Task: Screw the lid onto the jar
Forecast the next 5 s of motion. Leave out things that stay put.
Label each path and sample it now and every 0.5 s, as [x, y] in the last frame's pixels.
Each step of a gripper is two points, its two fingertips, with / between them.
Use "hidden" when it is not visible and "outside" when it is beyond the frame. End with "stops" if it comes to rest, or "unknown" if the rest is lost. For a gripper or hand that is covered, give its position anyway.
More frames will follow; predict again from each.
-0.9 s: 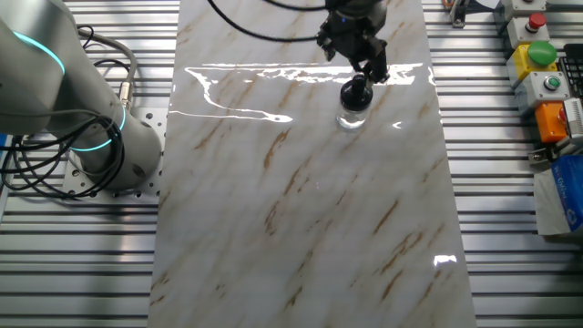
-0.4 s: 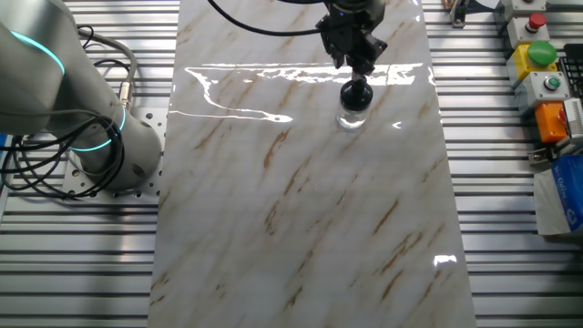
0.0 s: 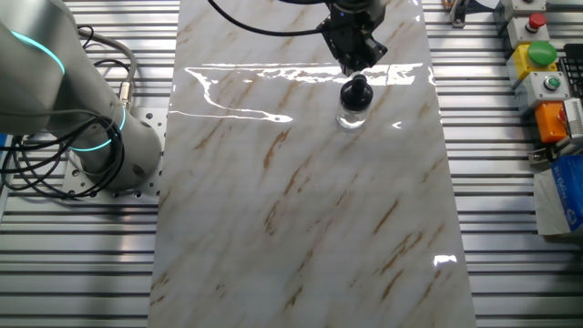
gripper: [345, 70]/[353, 75] [348, 72]/[348, 72] [348, 72]/[348, 72] [348, 72]/[348, 72] [348, 72]/[348, 72] [348, 72]/[348, 72] [348, 72]/[348, 72] [352, 80]/[352, 80] [382, 116]/[382, 116] [405, 136]/[405, 136] [403, 136]/[403, 136]

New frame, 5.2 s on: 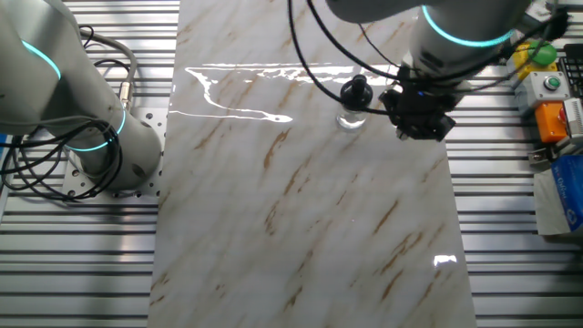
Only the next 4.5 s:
gripper: [401, 136]/[401, 136] [420, 160]/[420, 160] [440, 195]/[440, 195] [443, 200]/[443, 200] stops

